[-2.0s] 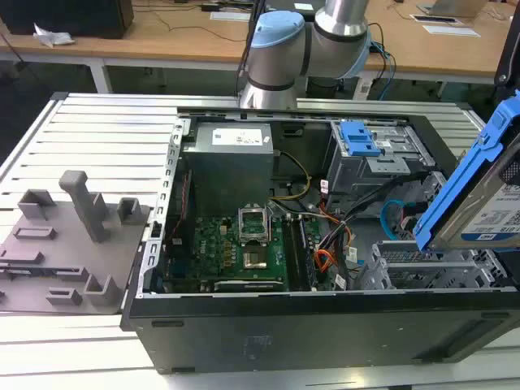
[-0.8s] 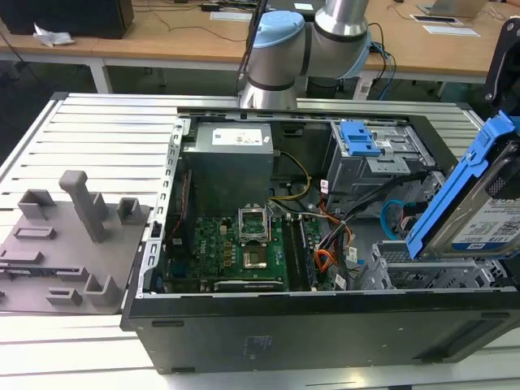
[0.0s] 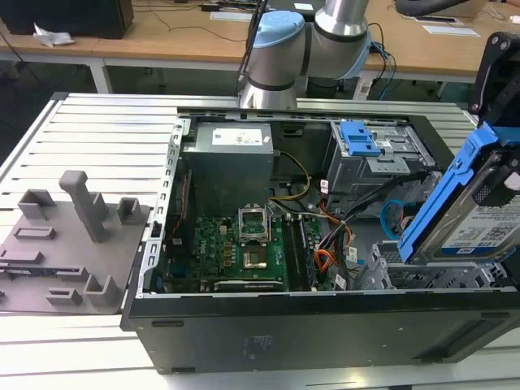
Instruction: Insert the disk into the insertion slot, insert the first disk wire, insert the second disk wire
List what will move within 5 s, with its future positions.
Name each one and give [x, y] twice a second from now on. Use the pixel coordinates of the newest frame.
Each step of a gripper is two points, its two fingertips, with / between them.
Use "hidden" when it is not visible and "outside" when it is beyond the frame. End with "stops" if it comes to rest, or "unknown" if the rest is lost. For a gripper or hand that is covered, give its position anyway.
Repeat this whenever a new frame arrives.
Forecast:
hard disk in blue caddy: [494, 197] [485, 185] [479, 178] [478, 179] [476, 181] [473, 186] [470, 191] [468, 196] [464, 202] [460, 208] [457, 213]
gripper: [466, 175]/[482, 199] [455, 161]/[470, 182] [452, 156]/[466, 177] [450, 157]/[464, 177] [448, 161]/[461, 181] [445, 166]/[458, 187] [443, 171]/[456, 191] [442, 176]/[454, 196] [438, 182]/[450, 202] [434, 188]/[446, 208] [430, 194]/[441, 214]

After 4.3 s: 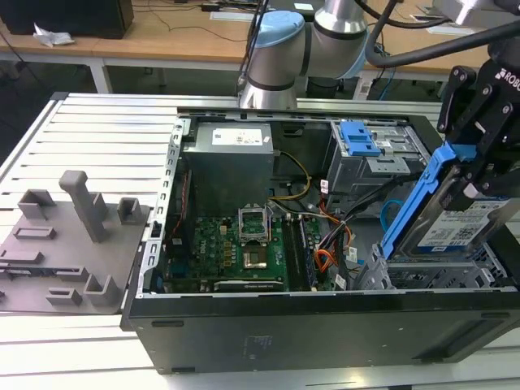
hard disk in blue caddy: [461, 206] [458, 211] [454, 216] [451, 222] [448, 225] [445, 229] [444, 230] [429, 253] [414, 276] stops
gripper: [436, 185]/[448, 206] [432, 192]/[443, 212] [428, 197]/[439, 217] [425, 201]/[436, 221] [422, 206]/[433, 226] [420, 210]/[430, 230] [419, 211]/[429, 231] [418, 208]/[431, 233] [417, 205]/[432, 235] [418, 209]/[430, 232] [423, 220]/[424, 221]

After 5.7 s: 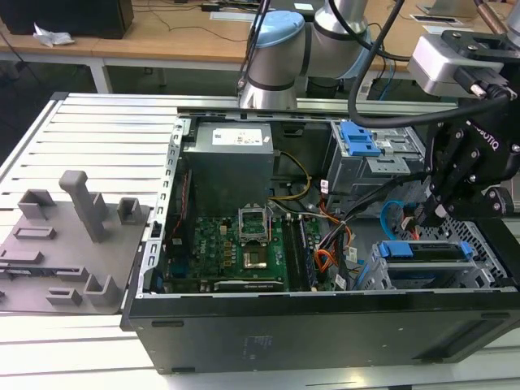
gripper: [423, 221]/[424, 221] [430, 221]/[430, 221] [433, 222]/[433, 222] [432, 226]/[432, 227] [428, 232]/[428, 233] [431, 237]/[431, 237] [431, 238]/[431, 238] [431, 238]/[431, 238] [431, 238]/[431, 238] [428, 233]/[434, 244] [430, 229]/[440, 248]

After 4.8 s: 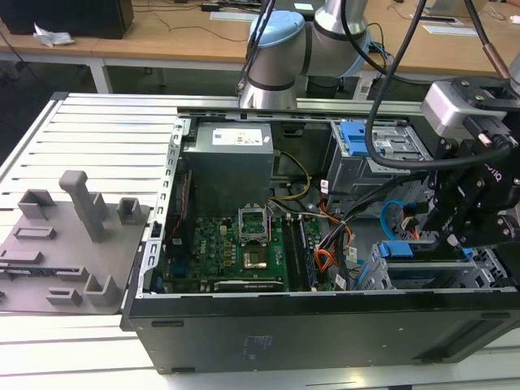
gripper: [427, 229]/[436, 248] [434, 229]/[443, 248] [438, 224]/[448, 244] [438, 222]/[448, 241] [432, 211]/[442, 229] [424, 196]/[433, 212] [419, 189]/[428, 204] [415, 194]/[422, 209] [412, 199]/[419, 214] [411, 200]/[419, 215] [413, 204]/[416, 211]

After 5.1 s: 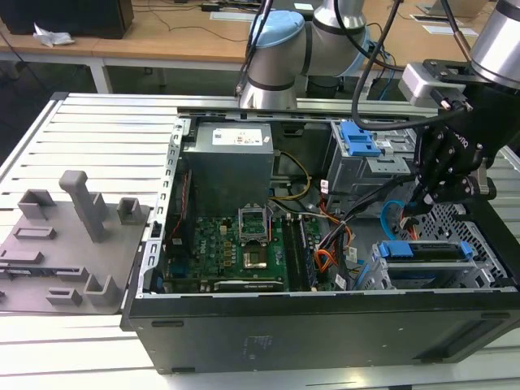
red and orange power cable with black connector: [409, 224] [409, 224] [409, 224] [411, 224] [412, 225] [413, 227] [414, 228] [416, 230] [418, 231] [421, 233] [424, 235]
gripper: [414, 205]/[416, 209] [414, 205]/[416, 209] [415, 205]/[417, 209] [420, 205]/[422, 209] [421, 207]/[423, 211] [422, 210]/[425, 214] [424, 213]/[426, 217] [426, 217]/[428, 222] [428, 222]/[431, 226] [432, 229]/[435, 233] [435, 234]/[437, 238]

